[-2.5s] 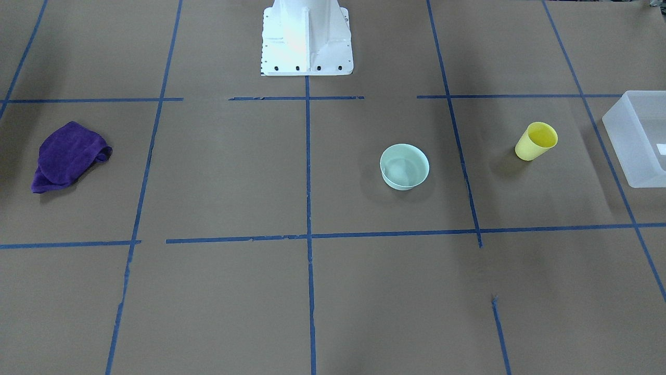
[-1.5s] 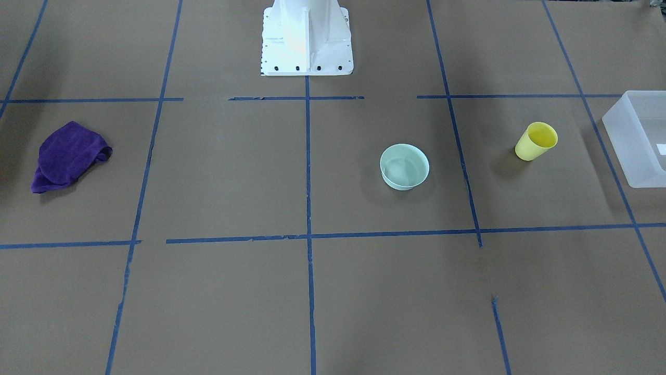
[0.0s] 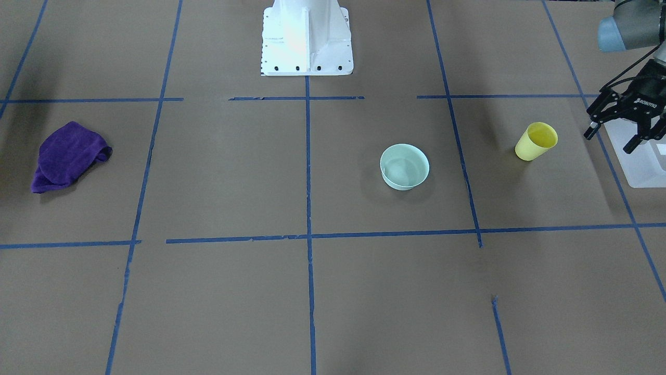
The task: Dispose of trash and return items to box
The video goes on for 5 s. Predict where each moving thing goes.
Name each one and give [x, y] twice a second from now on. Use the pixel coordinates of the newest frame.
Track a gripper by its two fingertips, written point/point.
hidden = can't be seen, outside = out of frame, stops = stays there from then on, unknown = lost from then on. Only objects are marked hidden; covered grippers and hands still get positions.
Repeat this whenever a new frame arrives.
yellow cup: [536, 142] [536, 142] [536, 142] [536, 142] [562, 130] [588, 118] [620, 110] [662, 114] [655, 116] [648, 119] [642, 121]
robot's left gripper: [621, 153]/[585, 140] [577, 156]/[555, 152] [567, 150]/[547, 146] [564, 143]/[548, 140] [553, 140]/[552, 140] [578, 124]/[578, 123] [648, 110]/[647, 110] outside outside outside [665, 121]/[662, 118]

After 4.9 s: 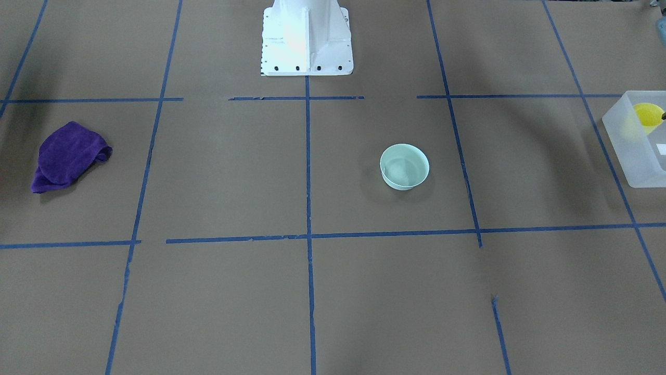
purple cloth: [69, 156] [69, 156] [69, 156] [69, 156] [69, 156] [68, 156] [63, 157] [57, 159] [53, 159] hidden hidden
robot's left gripper: [665, 120]/[663, 119] outside/[655, 114] outside/[658, 114] outside/[665, 119] outside outside outside outside outside outside/[664, 111] outside/[665, 108]
robot's right gripper: outside outside outside [34, 135]/outside [57, 138]/[15, 151] [66, 158]/[29, 170] [62, 160]/[45, 166] [58, 156]/[57, 156] outside outside outside

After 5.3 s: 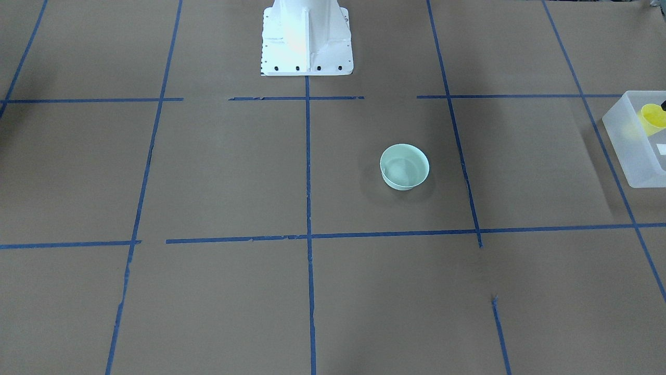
pale green bowl: [404, 167] [404, 167] [404, 167] [403, 167] [403, 168] [402, 170] [399, 167] [414, 162] [521, 151] [629, 140] hidden
robot's left gripper: outside/[663, 111] [648, 132]/[604, 119] [543, 140]/[509, 134] [444, 159]/[429, 161] [428, 164]/[415, 166] [428, 158]/[415, 160] [427, 163]/[414, 166] [417, 157]/[417, 157] [492, 150]/[491, 150] [658, 143]/[656, 142] outside

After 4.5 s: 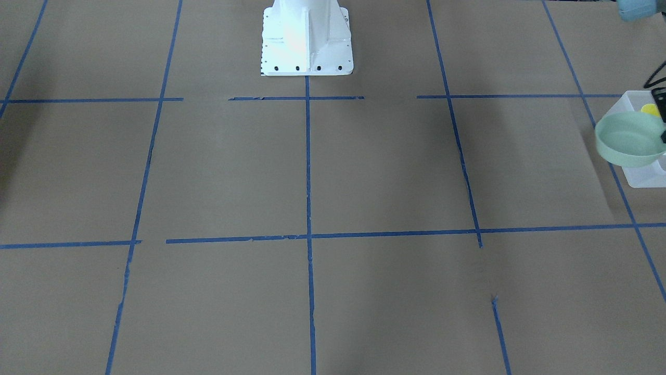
robot's left gripper: [661, 142]/[660, 142] outside outside outside outside outside outside outside outside stops

